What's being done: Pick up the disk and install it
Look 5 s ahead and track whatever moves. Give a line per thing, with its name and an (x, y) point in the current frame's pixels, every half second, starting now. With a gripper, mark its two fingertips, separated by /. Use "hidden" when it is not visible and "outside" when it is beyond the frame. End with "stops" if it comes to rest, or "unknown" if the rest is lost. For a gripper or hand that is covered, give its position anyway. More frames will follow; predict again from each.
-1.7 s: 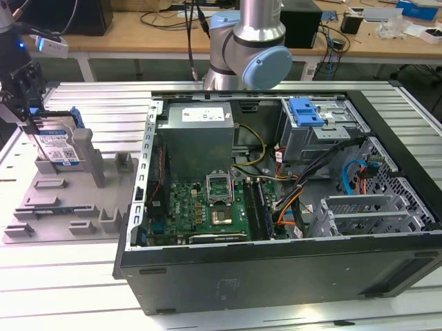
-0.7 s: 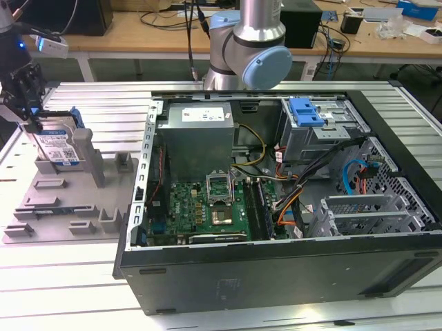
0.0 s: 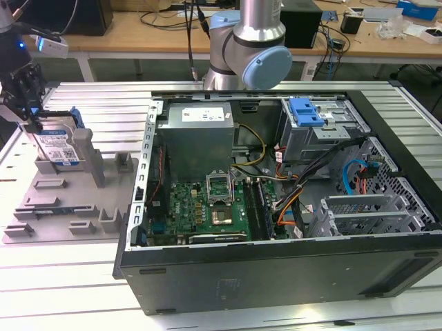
hard drive in blue caddy: (59, 141) (59, 141) (59, 141) (58, 141) (57, 139) (56, 137) (55, 135) (52, 130) (50, 126) (47, 121) (44, 115)
gripper: (45, 126)/(39, 137) (45, 127)/(40, 136) (45, 127)/(40, 136) (45, 126)/(39, 135) (44, 125)/(38, 133) (43, 123)/(37, 132) (42, 121)/(36, 129) (40, 118)/(34, 126) (37, 112)/(31, 120) (34, 107)/(28, 115) (30, 99)/(23, 107)

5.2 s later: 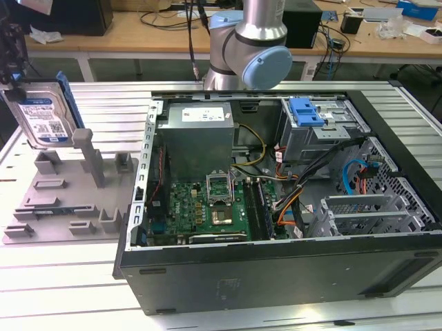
hard drive in blue caddy: (43, 113) (39, 106) (36, 99) (32, 91) (27, 80) (23, 69) (18, 59) (14, 49) (10, 42) stops
gripper: (28, 97)/(22, 105) (25, 91)/(19, 99) (21, 83)/(14, 92) (17, 75)/(9, 83) (11, 66)/(4, 73) (4, 52)/outside outside outside outside stops

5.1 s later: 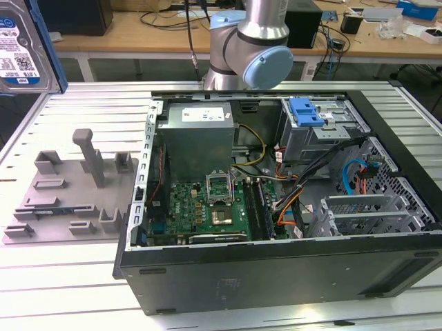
hard drive in blue caddy: (12, 41) (18, 44) (25, 48) (33, 51) (41, 53) (49, 56) (59, 59) (69, 62) (80, 65) (92, 68) (105, 71)
gripper: outside outside (4, 27)/outside (11, 29)/(2, 37) (21, 32)/(12, 39) (28, 34)/(20, 42) (36, 37)/(28, 45) (47, 40)/(40, 49) (59, 43)/(52, 51) (75, 46)/(68, 55) (89, 48)/(83, 58)

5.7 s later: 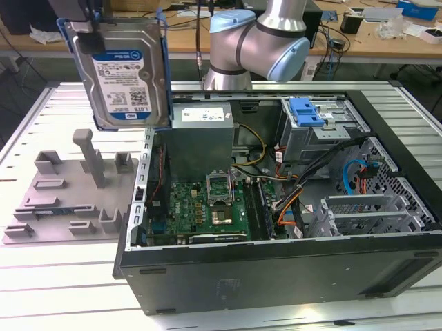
hard drive in blue caddy: (122, 74) (137, 77) (152, 81) (166, 84) (182, 87) (197, 90) (214, 94) (235, 98) (254, 102) (273, 105) (288, 108)
gripper: (107, 52)/(103, 62) (121, 55)/(117, 65) (135, 57)/(132, 68) (149, 60)/(146, 71) (166, 64)/(165, 74) (180, 66)/(180, 77) (198, 70)/(199, 81) (217, 73)/(218, 85) (232, 76)/(235, 88) (253, 80)/(257, 92) (268, 82)/(273, 95)

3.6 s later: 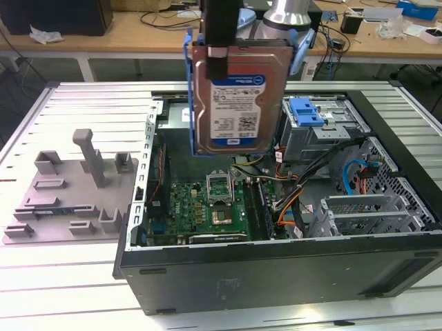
hard drive in blue caddy: (239, 99) (258, 102) (277, 106) (289, 108) (291, 109) (291, 109) (292, 110) (294, 112) (297, 114) (302, 116) (311, 120)
gripper: (219, 74)/(221, 85) (235, 76)/(238, 89) (257, 80)/(261, 93) (269, 83)/(274, 96) (270, 83)/(275, 95) (270, 83)/(275, 95) (270, 83)/(275, 96) (271, 86)/(276, 100) (275, 88)/(280, 102) (279, 89)/(284, 104) (285, 92)/(290, 107)

